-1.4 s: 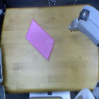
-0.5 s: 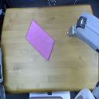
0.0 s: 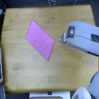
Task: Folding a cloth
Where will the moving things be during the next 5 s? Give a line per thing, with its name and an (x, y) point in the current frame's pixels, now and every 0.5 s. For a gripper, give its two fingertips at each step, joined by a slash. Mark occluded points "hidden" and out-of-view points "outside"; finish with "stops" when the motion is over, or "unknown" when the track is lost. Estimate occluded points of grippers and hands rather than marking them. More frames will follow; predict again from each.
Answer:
robot gripper: (60, 40)/(63, 43) (54, 42)/(58, 45) (49, 44)/(53, 47) (44, 46)/(48, 48) (44, 46)/(48, 48) (45, 46)/(47, 47) (45, 46)/(47, 46) (45, 44)/(46, 45) (45, 43)/(46, 44) (45, 42)/(46, 43) (46, 43)/(47, 44)

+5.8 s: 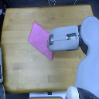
pink cloth: (43, 40) (41, 39) (38, 36) (36, 35) (35, 34) (34, 34) (34, 34) stops
robot gripper: (47, 45)/(48, 46) (44, 43)/(45, 43) (39, 37)/(40, 37) (35, 31)/(36, 32) (31, 30)/(32, 31) (28, 30)/(29, 30) (27, 32)/(28, 32) (27, 31)/(28, 32) (26, 30)/(29, 32) (25, 28)/(29, 32) (24, 28)/(28, 31)

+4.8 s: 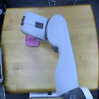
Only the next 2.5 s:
robot gripper: (25, 28)/(29, 32) (23, 26)/(27, 30) (19, 23)/(23, 27) (18, 18)/(22, 22) (26, 18)/(30, 22) (42, 23)/(45, 27)

